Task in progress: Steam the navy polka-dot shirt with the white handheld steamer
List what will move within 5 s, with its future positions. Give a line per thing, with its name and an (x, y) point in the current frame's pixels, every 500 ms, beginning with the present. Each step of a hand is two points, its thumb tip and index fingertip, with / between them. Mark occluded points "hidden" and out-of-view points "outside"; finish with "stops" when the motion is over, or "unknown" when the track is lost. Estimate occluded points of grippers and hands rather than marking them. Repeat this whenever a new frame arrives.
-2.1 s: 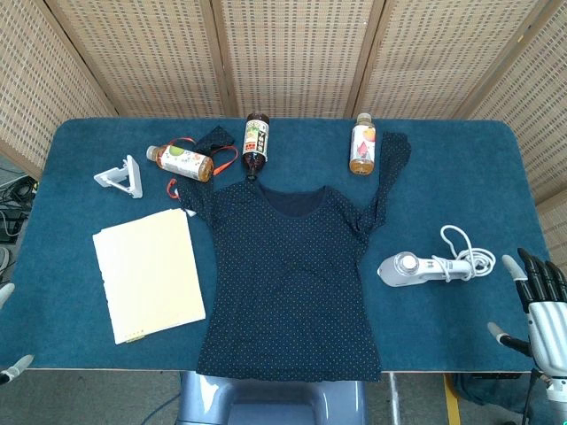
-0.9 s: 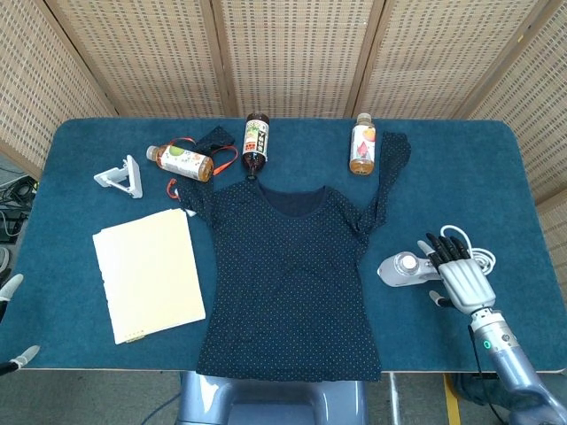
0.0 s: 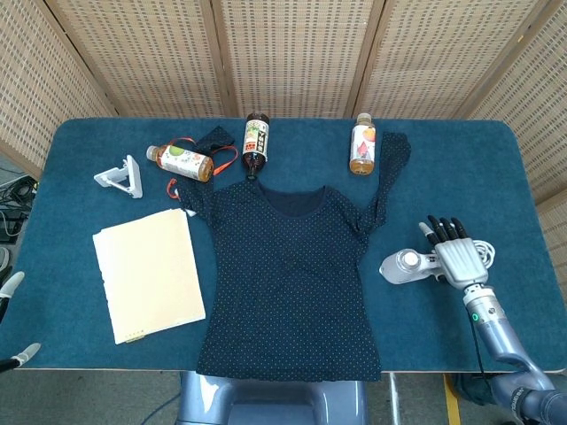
white handheld steamer: (432, 262) (431, 259) (431, 257) (421, 240) (379, 221) (304, 242) (282, 264) (300, 261) (352, 239) (365, 238) (331, 262)
left robot hand: (39, 344)/(23, 273) (38, 342)/(22, 271) (41, 341)/(25, 269) (43, 340)/(27, 268) (44, 336)/(30, 264) (40, 330)/(23, 259) (40, 326)/(22, 256) (45, 328)/(30, 257) (54, 330)/(44, 260) stops
right robot hand: (434, 274)/(420, 223) (430, 268)/(412, 218) (429, 263)/(419, 235) (415, 247)/(412, 218) (378, 230)/(369, 200) (298, 251)/(287, 225) (275, 273)/(264, 250) (296, 272)/(285, 247) (348, 248)/(342, 224) (360, 248)/(354, 223) (326, 273)/(313, 251)

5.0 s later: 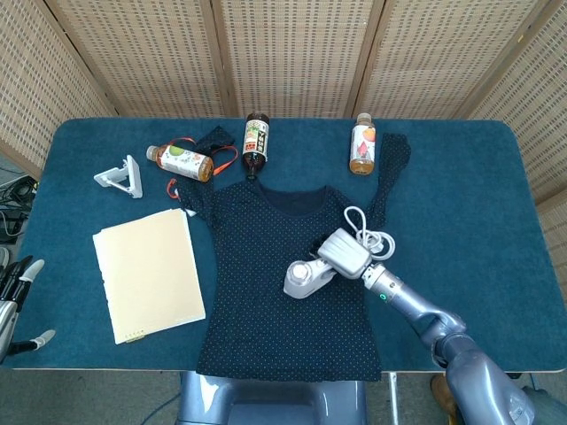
white handheld steamer: (331, 262) (312, 302) (321, 298) (341, 257) (344, 225) (341, 225) (327, 242) (305, 279) (310, 276) (334, 250) (331, 253)
right robot hand: (326, 273)/(313, 251) (311, 312)/(293, 292) (319, 309)/(303, 288) (338, 267)/(327, 244) (336, 233)/(332, 208) (329, 232)/(324, 210) (315, 250)/(308, 228) (298, 289)/(285, 267) (305, 286)/(293, 264) (328, 260)/(320, 237) (326, 263)/(318, 240)

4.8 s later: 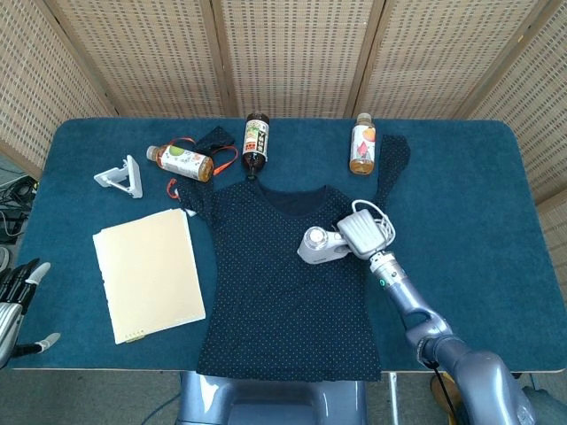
white handheld steamer: (344, 240) (312, 272) (307, 289) (337, 256) (344, 245) (320, 278) (307, 317) (315, 303) (340, 260) (371, 218) (417, 196)
right robot hand: (338, 250)/(333, 226) (307, 283)/(296, 261) (304, 300)/(290, 277) (333, 266)/(324, 243) (339, 255)/(331, 232) (316, 289)/(304, 267) (304, 328)/(287, 308) (312, 313)/(298, 291) (336, 270)/(327, 248) (365, 226)/(362, 203) (408, 200)/(414, 175)

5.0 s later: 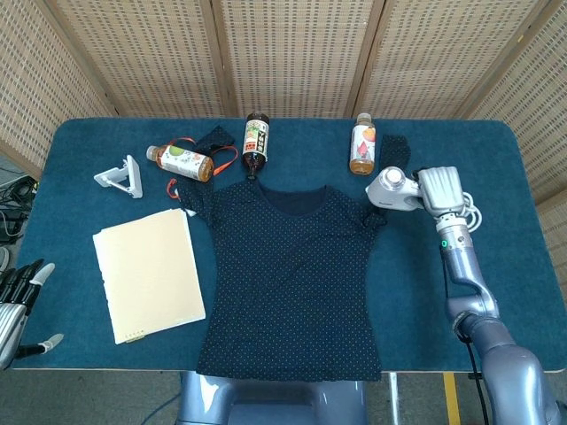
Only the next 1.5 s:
white handheld steamer: (417, 196) (435, 216) (434, 223) (429, 227)
right robot hand: (408, 200)/(414, 175) (423, 217)/(428, 187) (420, 224)/(421, 177) (417, 233)/(413, 185)

